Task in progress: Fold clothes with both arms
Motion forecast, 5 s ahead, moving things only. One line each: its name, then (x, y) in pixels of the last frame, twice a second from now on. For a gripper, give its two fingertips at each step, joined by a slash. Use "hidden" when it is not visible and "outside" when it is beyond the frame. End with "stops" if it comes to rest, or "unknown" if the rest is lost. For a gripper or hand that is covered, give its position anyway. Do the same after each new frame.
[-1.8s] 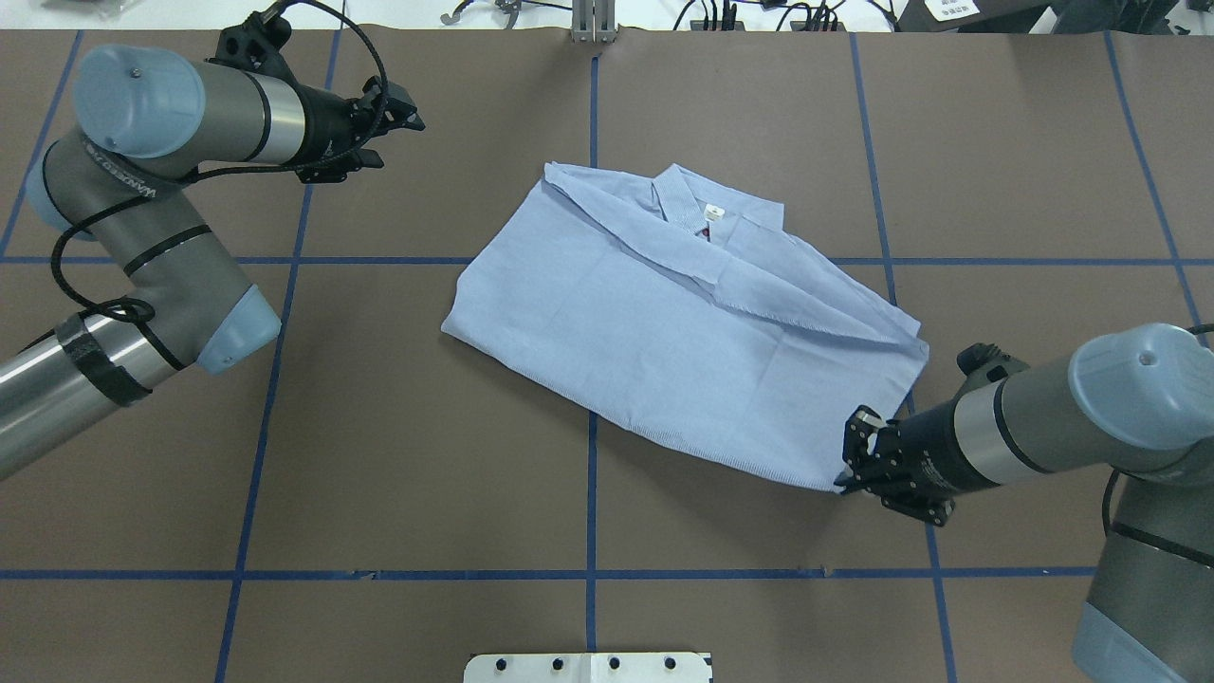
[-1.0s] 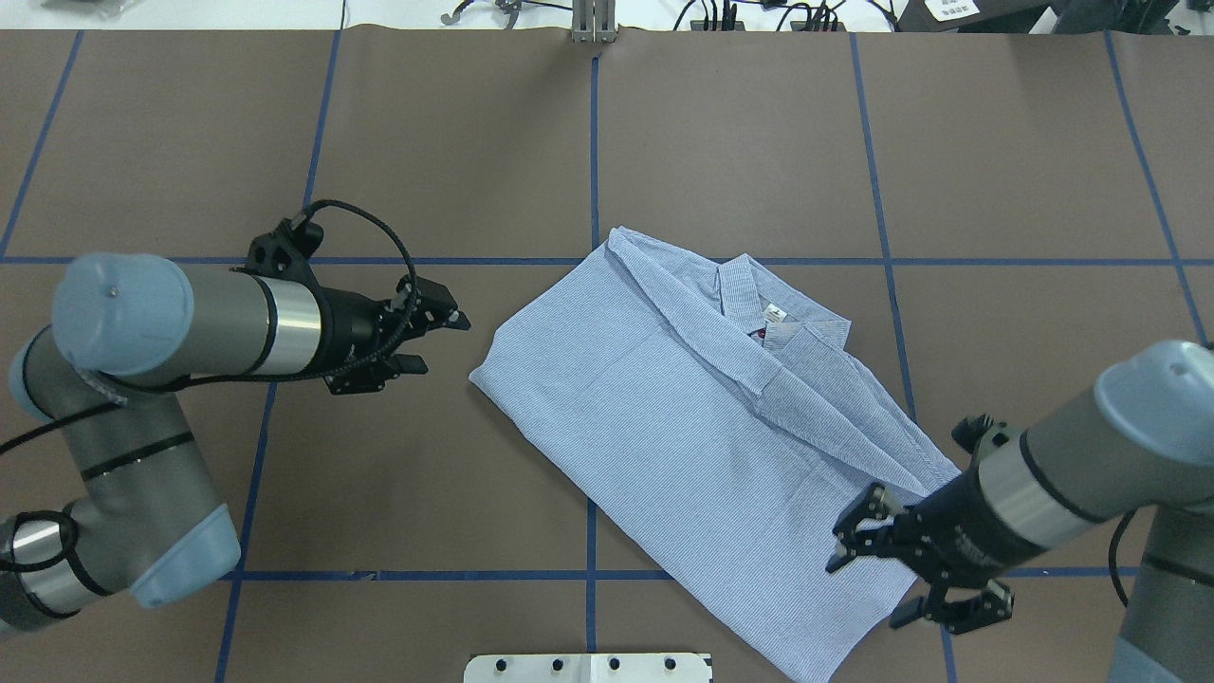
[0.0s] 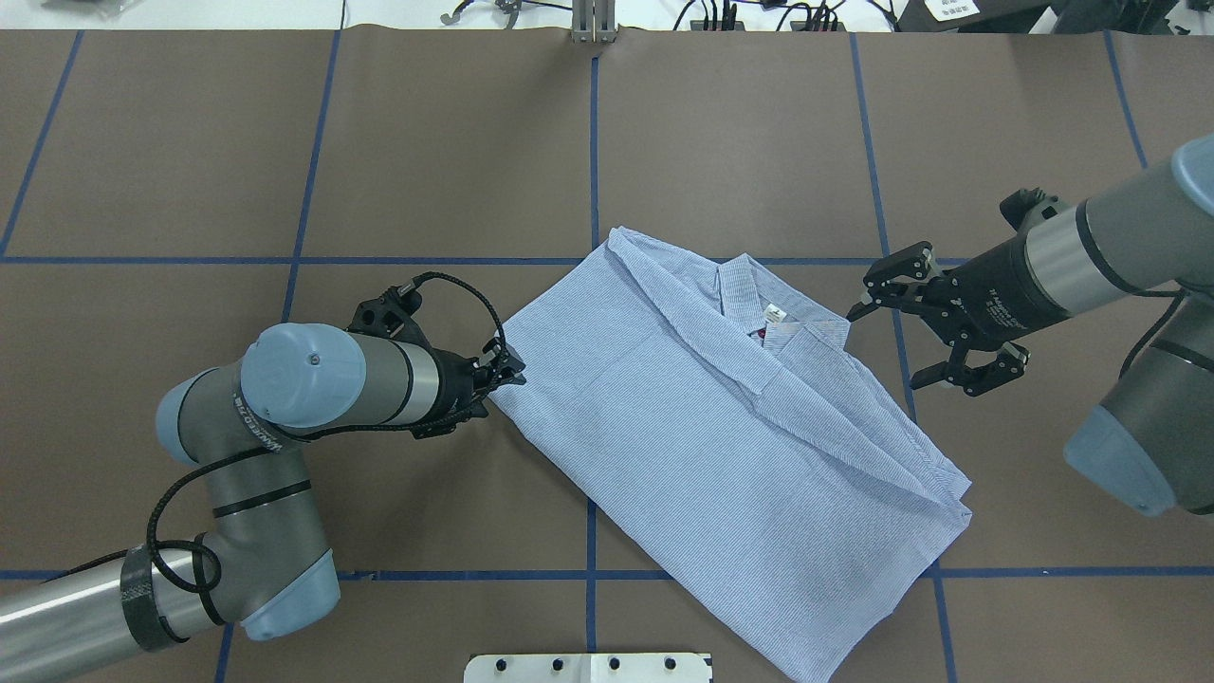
light blue striped shirt: (725, 440) (725, 440) (725, 440) (720, 437) (672, 407) (619, 356) (584, 319) stops
robot's left gripper: (484, 407)/(520, 377) (485, 400)/(516, 375) (489, 387)/(506, 373) (490, 369)/(490, 369) (466, 301)/(466, 301) (460, 163)/(460, 163) (462, 130)/(481, 120) (419, 161)/(467, 134) (348, 188)/(397, 167) (326, 197)/(376, 178) (326, 196)/(376, 177)
robot's right gripper: (852, 319)/(910, 380) (852, 312)/(909, 372) (854, 308)/(910, 368) (855, 308)/(910, 368) (849, 298)/(903, 358) (837, 292)/(891, 351) (791, 300)/(846, 356) (687, 359)/(746, 404) (637, 425)/(712, 441) (633, 450)/(707, 439) (653, 459)/(721, 438)

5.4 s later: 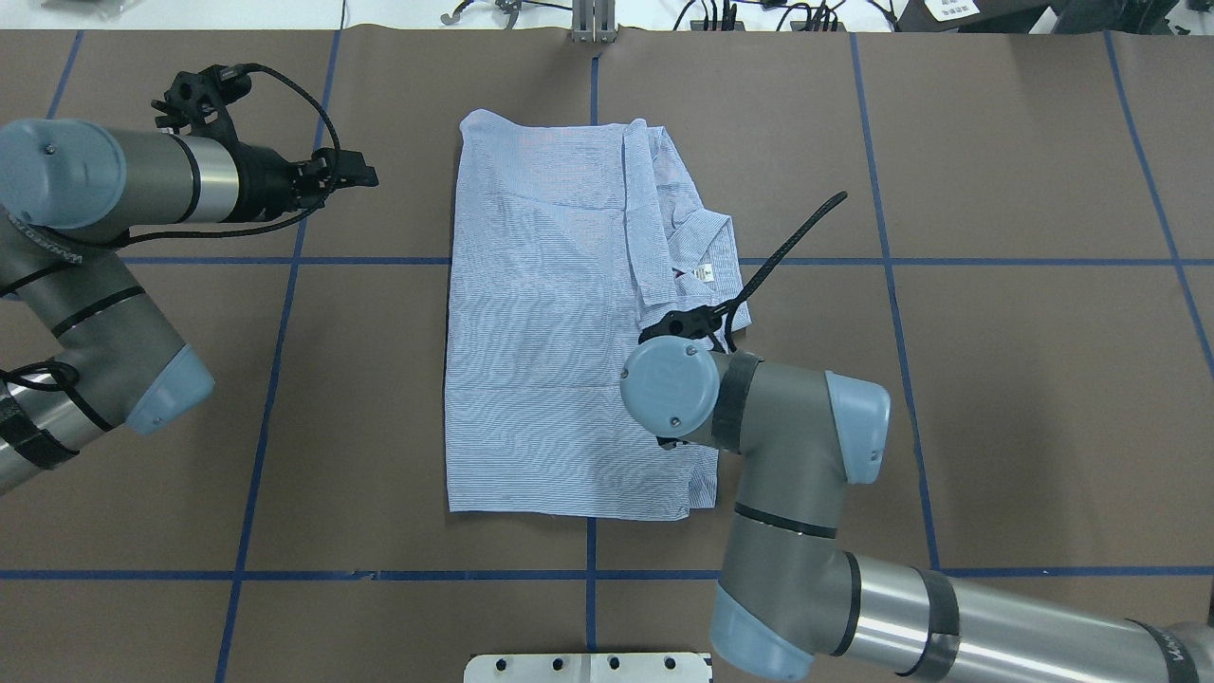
robot's left gripper: (325, 197)/(375, 178) (324, 198)/(374, 178) (319, 200)/(369, 181) (292, 215)/(342, 197) (286, 218)/(336, 200) (286, 218)/(336, 199) (286, 215)/(336, 197) (283, 214)/(333, 196) stops
robot's right gripper: (699, 435)/(765, 411) (771, 416)/(840, 389) (731, 403)/(802, 377) (654, 378)/(721, 357) (671, 374)/(737, 353) (737, 356)/(802, 330) (771, 341)/(839, 314) (714, 346)/(787, 352) (678, 394)/(738, 441) (682, 445)/(721, 511) (677, 470)/(708, 536)

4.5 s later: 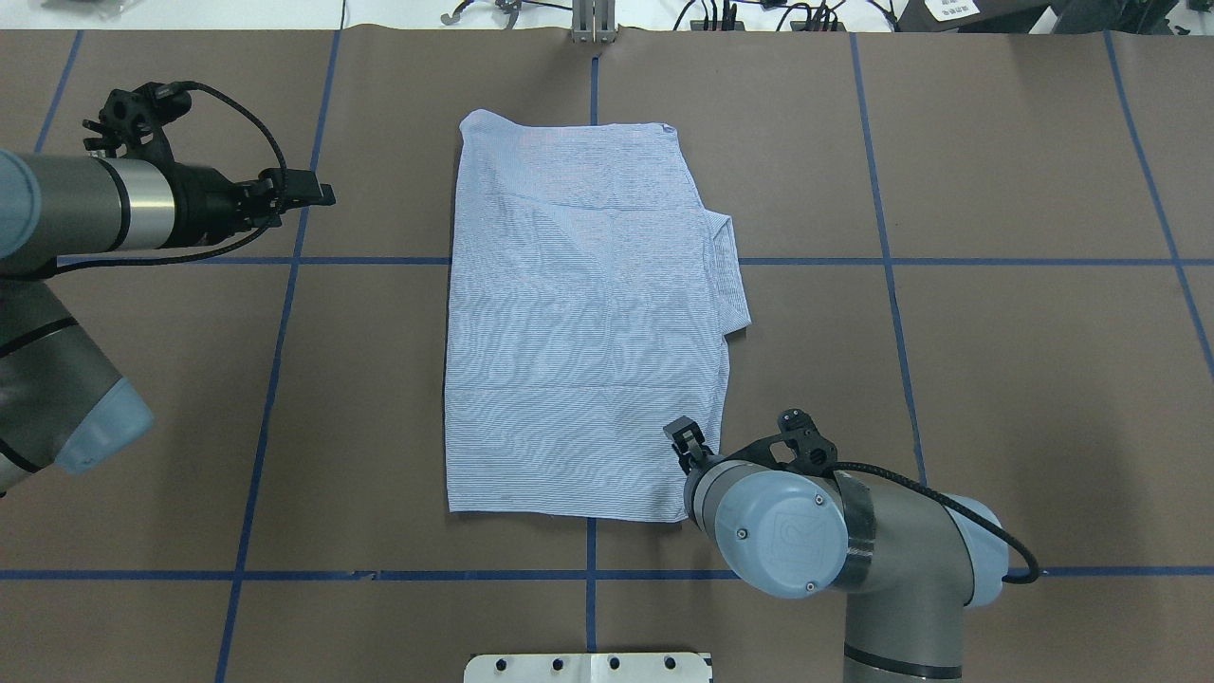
robot's left gripper: (281, 215)/(331, 196) (276, 217)/(326, 197) (276, 218)/(326, 198) (276, 217)/(326, 197) (276, 217)/(326, 197) (276, 217)/(325, 197) (275, 217)/(325, 197) (276, 217)/(326, 197) (314, 273)/(362, 236) (374, 418)/(423, 376) (415, 504)/(459, 452)
robot's right gripper: (682, 447)/(720, 514) (676, 471)/(708, 537) (679, 469)/(711, 534) (679, 468)/(710, 530) (679, 470)/(710, 529) (680, 471)/(709, 528) (686, 487)/(697, 510) (679, 497)/(679, 498) stops

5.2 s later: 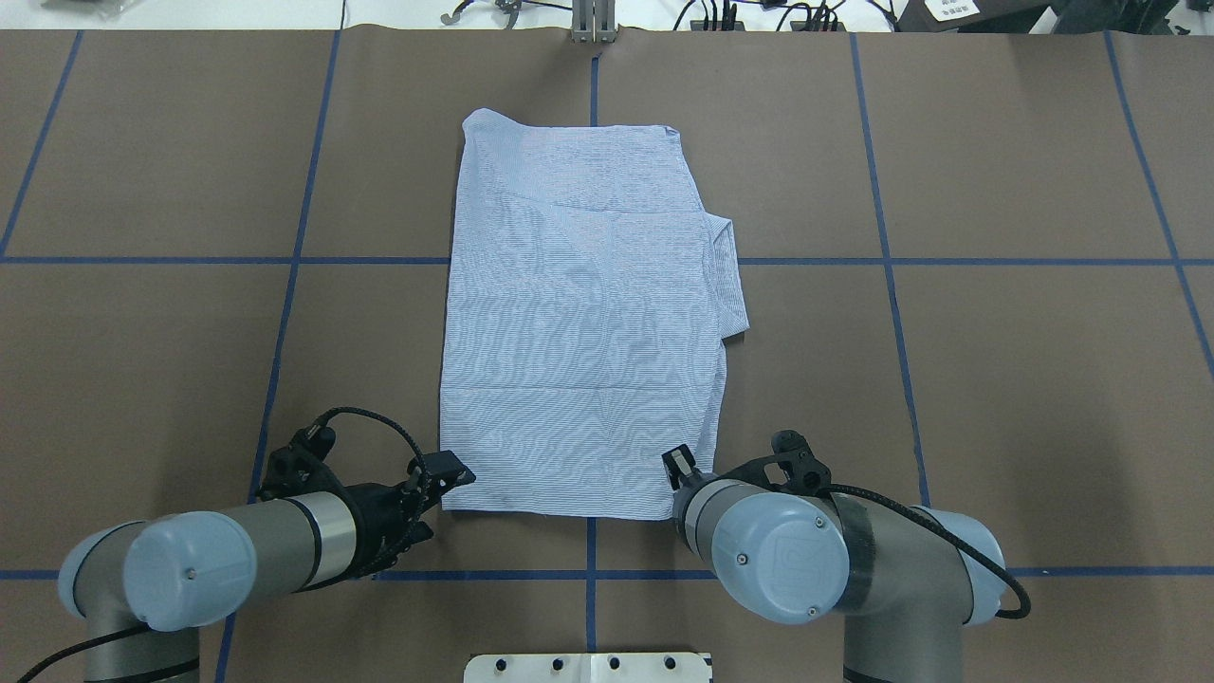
light blue striped shirt: (582, 321) (582, 321) (582, 321) (582, 321) (582, 321) (581, 332) (567, 362) (558, 338) (557, 314) (541, 297) (527, 276)
robot's left gripper: (429, 524)/(470, 473) (450, 523)/(484, 472) (450, 511)/(478, 468) (451, 506)/(474, 471) (456, 491)/(458, 489) (451, 499)/(452, 499) (444, 533)/(444, 533) (432, 468)/(432, 468) (424, 340)/(424, 340) (410, 262)/(410, 261) (395, 211)/(395, 210)
robot's right gripper: (683, 496)/(684, 497) (682, 496)/(683, 496) (682, 496)/(683, 496) (682, 495)/(682, 496) (681, 495)/(682, 495) (683, 492)/(683, 493) (716, 497)/(716, 498) (694, 407)/(695, 408) (652, 266)/(653, 266) (599, 182)/(599, 183) (584, 156)/(584, 156)

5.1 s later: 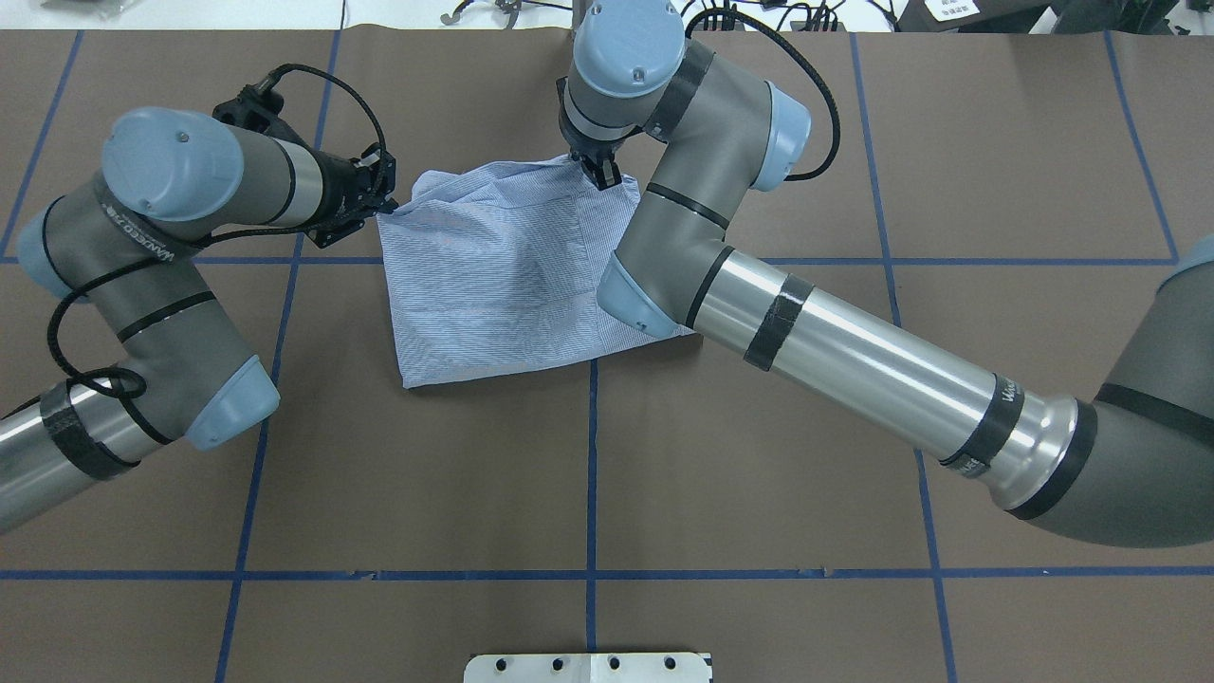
light blue striped shirt: (525, 271) (529, 256) (529, 245) stops
robot's left gripper: (392, 204)/(392, 204) (409, 169)/(410, 169) (386, 133)/(406, 114) (341, 108)/(374, 83) (205, 135)/(243, 128) (19, 179)/(61, 192) outside outside outside outside outside
robot's right gripper: (581, 154)/(581, 155) (585, 155)/(585, 155) (617, 112)/(633, 144) (671, 59)/(708, 117) (855, 77)/(910, 118) (1078, 118)/(1141, 134) outside outside stops

